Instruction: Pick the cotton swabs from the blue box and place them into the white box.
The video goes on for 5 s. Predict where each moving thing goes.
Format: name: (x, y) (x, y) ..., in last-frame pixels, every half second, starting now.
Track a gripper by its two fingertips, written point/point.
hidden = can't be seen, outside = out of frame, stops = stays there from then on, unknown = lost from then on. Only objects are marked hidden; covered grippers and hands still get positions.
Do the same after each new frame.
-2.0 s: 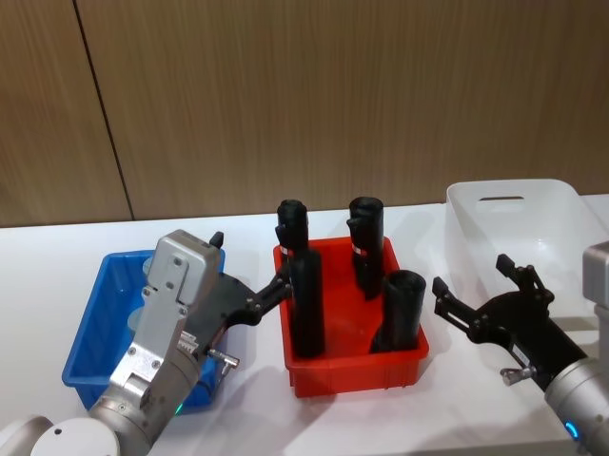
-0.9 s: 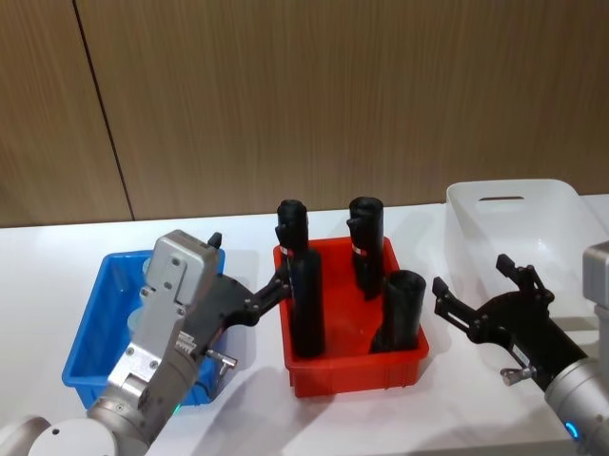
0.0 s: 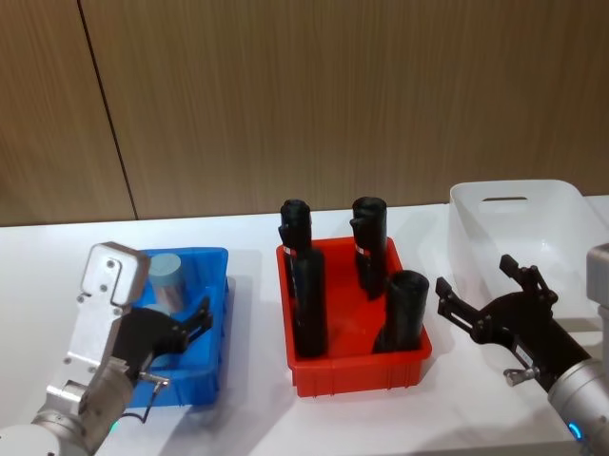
cotton swab jar with blue lid: (151, 337) (151, 337) (151, 337) (151, 337) (151, 337) (154, 333) (162, 315) (175, 287) (207, 276) (245, 276) (280, 295)
robot's left gripper: (138, 289)/(200, 308) (110, 317)/(172, 327) (113, 318)/(172, 324) (123, 316)/(179, 321) (127, 320)/(181, 325) (138, 323)/(174, 326) (140, 300)/(176, 305) (162, 272)/(197, 282) (194, 256)/(226, 272) (236, 252)/(264, 275) (281, 261)/(304, 292)

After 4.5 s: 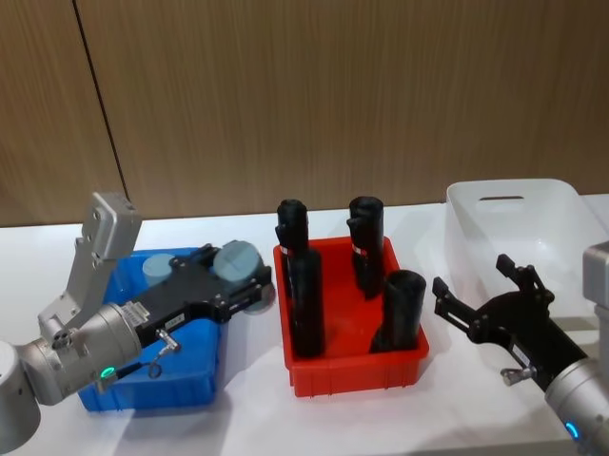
cotton swab jar with blue lid: (245, 276) (280, 295) (316, 314) (324, 323) stops
robot's left gripper: (236, 252)/(264, 275) (281, 261)/(304, 292) (320, 283)/(337, 321) (325, 290)/(340, 329) stops
robot's right gripper: (437, 281)/(499, 258) (437, 281)/(499, 258) (437, 281)/(499, 258) (437, 281)/(499, 258) (435, 282)/(496, 258) (425, 292)/(480, 258) (415, 316)/(457, 270) (396, 334)/(429, 280) (372, 346)/(402, 288) (355, 361)/(383, 301) (340, 371)/(367, 308)

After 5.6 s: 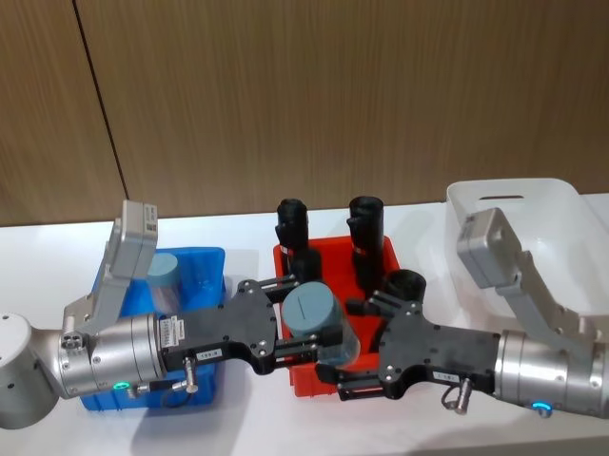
cotton swab jar with blue lid: (321, 326) (321, 326) (323, 324) (328, 318) (333, 311) (338, 303) (382, 278) (430, 252) (483, 226) (518, 229) (539, 269)
robot's right gripper: (318, 370)/(345, 306) (307, 371)/(334, 307) (306, 360)/(330, 308) (309, 353)/(328, 311) (311, 352)/(329, 313) (322, 342)/(341, 303) (356, 316)/(376, 281) (406, 284)/(429, 255) (458, 251)/(486, 230) (500, 233)/(530, 217) (510, 234)/(555, 213)

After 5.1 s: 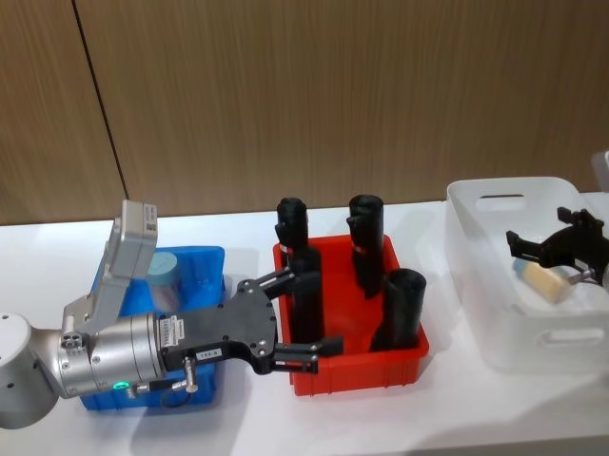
cotton swab jar with blue lid: (543, 277) (558, 272) hidden (565, 270) (560, 271) (557, 271) (557, 271) (557, 271) (558, 271) hidden hidden
robot's left gripper: (319, 283)/(340, 344) (318, 281)/(342, 340) (310, 272)/(344, 325) (297, 264)/(339, 312) (280, 257)/(329, 299) (259, 250)/(313, 287) (234, 245)/(294, 276) (220, 242)/(282, 271) stops
robot's right gripper: (510, 234)/(558, 211) (503, 237)/(552, 214) (475, 253)/(526, 229) (454, 267)/(508, 243) (441, 277)/(499, 253) (438, 280)/(499, 258) (438, 280)/(499, 258) (437, 281)/(499, 258) (433, 285)/(493, 261) (410, 303)/(464, 277) (392, 310)/(442, 284)

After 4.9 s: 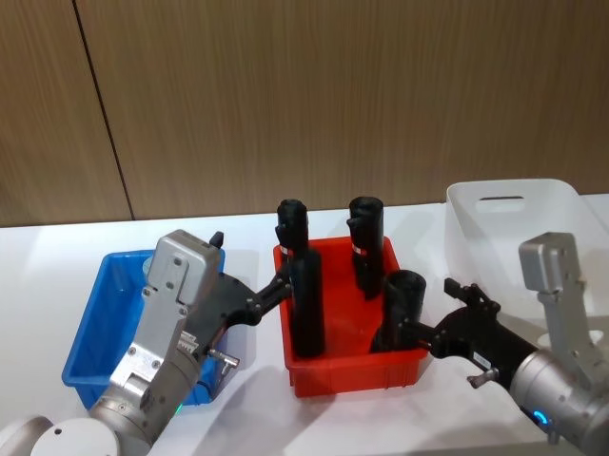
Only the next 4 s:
black garbage bag roll: (400, 318) (400, 318) (399, 317) (399, 308) (406, 271) (441, 219) (479, 229) (516, 238) (546, 245)
robot's right gripper: (394, 309)/(444, 283) (385, 309)/(433, 284) (387, 301)/(423, 283) (391, 289)/(412, 280) (400, 243)/(418, 234) (445, 179)/(465, 171) (504, 162)/(526, 154) (535, 187)/(556, 180) (542, 209)/(575, 201)

